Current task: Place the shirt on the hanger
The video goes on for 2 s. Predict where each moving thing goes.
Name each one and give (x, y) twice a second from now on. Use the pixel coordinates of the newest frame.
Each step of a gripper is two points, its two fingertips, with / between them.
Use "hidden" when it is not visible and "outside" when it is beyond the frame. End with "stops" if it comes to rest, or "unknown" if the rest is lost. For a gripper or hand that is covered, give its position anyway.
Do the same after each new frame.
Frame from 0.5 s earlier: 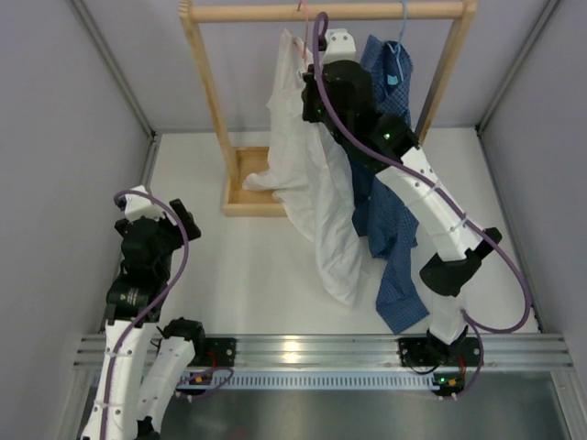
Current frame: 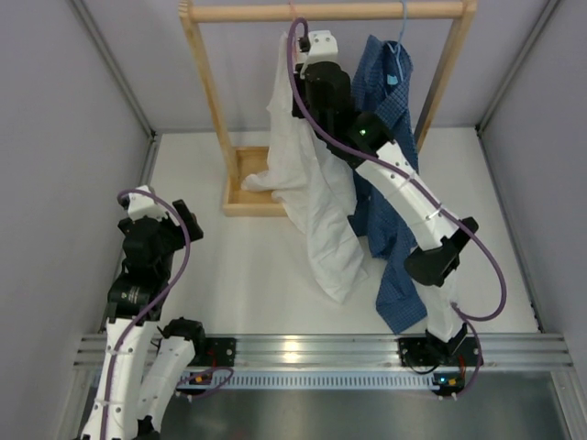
robot's left gripper: (158, 228)/(193, 215) (155, 229)/(190, 216) (153, 229)/(187, 216) (143, 234)/(179, 221) (135, 240)/(173, 228)
robot's right gripper: (296, 90)/(297, 89) (270, 104)/(297, 102) (352, 171)/(394, 158) (438, 212)/(482, 208) (439, 222)/(484, 222)

